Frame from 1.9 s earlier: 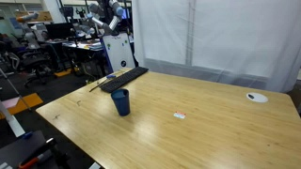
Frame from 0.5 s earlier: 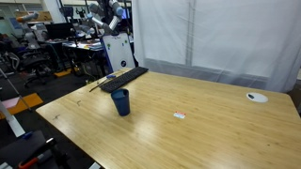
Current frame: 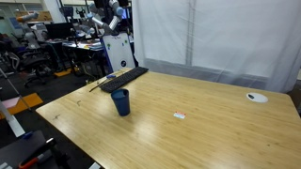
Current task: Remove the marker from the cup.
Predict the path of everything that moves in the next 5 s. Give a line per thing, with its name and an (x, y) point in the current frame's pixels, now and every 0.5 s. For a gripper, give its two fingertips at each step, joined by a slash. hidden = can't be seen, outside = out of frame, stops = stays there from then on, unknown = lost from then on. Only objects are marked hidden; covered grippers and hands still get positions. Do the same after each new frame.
gripper: (125, 5)/(102, 7) (115, 42)/(96, 40) (118, 57)/(104, 53) (119, 63)/(107, 59) (116, 70)/(104, 65) (118, 74)/(106, 69) (120, 82)/(109, 76) (125, 86)/(116, 79) (122, 88)/(114, 82) (122, 92)/(118, 89) (121, 91)/(118, 89)

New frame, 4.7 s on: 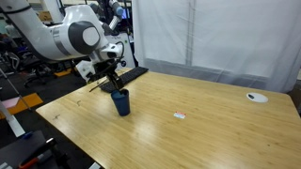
black and white marker: (124, 102) (124, 102) (124, 102) (124, 102) (124, 102) (125, 102) (125, 96) (126, 86) (124, 74) (124, 88) (122, 100)
gripper: (122, 92)/(118, 89) (120, 92)/(117, 89) (122, 94)/(118, 92) (124, 95)/(121, 92) (126, 97)/(123, 94) (127, 96)/(125, 95) (124, 88)/(122, 87) (124, 78)/(122, 77) (121, 62)/(119, 62) (123, 78)/(122, 77) (122, 94)/(120, 93)

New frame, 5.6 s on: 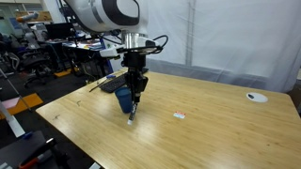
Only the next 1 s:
black and white marker: (133, 112) (146, 119) (143, 120)
gripper: (137, 102)/(134, 100) (108, 79)/(100, 78) (106, 76)/(96, 75)

